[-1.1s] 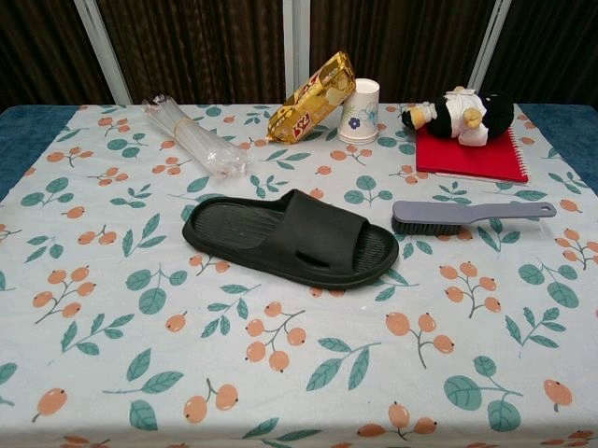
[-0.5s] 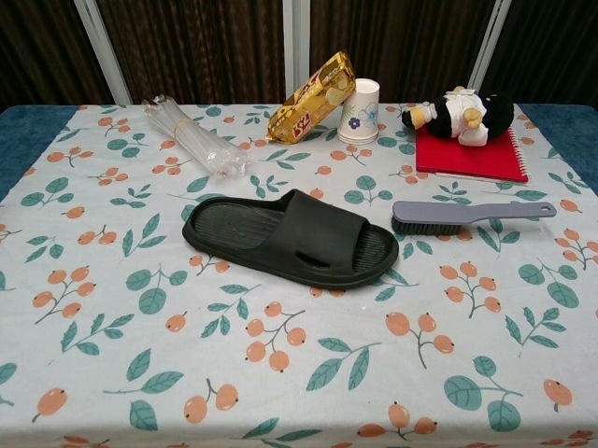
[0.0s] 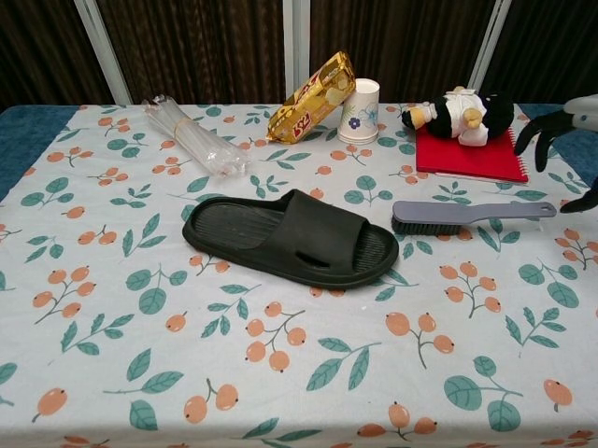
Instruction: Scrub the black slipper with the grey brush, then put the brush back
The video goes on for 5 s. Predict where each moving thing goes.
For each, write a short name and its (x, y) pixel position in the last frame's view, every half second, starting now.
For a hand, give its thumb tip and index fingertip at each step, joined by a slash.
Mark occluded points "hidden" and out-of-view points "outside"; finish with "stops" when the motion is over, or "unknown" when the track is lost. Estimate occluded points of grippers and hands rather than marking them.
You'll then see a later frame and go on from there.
grey brush: (463, 216) (463, 216) (463, 216) (463, 214) (459, 197) (474, 138) (467, 104) (444, 117) (432, 149) (397, 188) (368, 197)
left robot hand: outside outside outside outside outside outside (164, 218)/(235, 123) (193, 242)/(260, 157) (210, 250)/(279, 192) (221, 249)/(276, 203) (231, 254)/(272, 205)
right robot hand: (562, 210)/(516, 153) (520, 232)/(491, 197) (513, 250)/(487, 213) (495, 245)/(490, 222) (480, 213)/(492, 210) (500, 161)/(510, 162) (495, 130)/(507, 131) (472, 139)/(486, 142) (461, 164)/(475, 169) (426, 201)/(439, 202) (397, 209)/(409, 207)

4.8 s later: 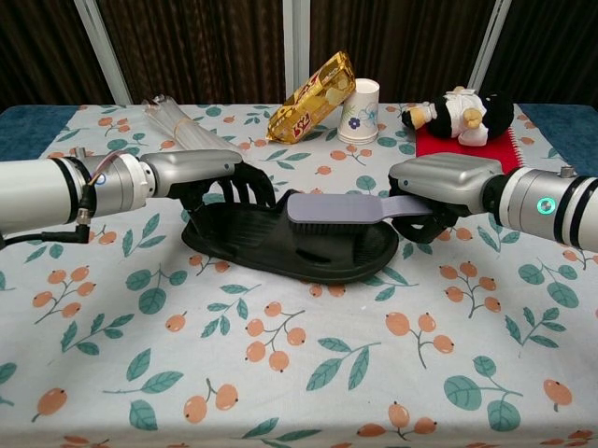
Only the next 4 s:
grey brush: (365, 211) (372, 176) (364, 215) (380, 186) (372, 238) (436, 164) (437, 184) (436, 201) (431, 201)
left robot hand: (232, 254)/(273, 205) (231, 254)/(271, 205) (232, 254)/(272, 206) (231, 254)/(273, 206) (230, 255)/(271, 206) (226, 242)/(283, 168) (165, 178)/(211, 77) (42, 146)/(69, 21) outside
right robot hand: (394, 224)/(406, 221) (401, 186)/(412, 186) (393, 230)/(402, 222) (407, 201)/(417, 197) (401, 247)/(407, 237) (462, 183)/(474, 181) (475, 193)/(471, 171) (487, 220)/(441, 139) outside

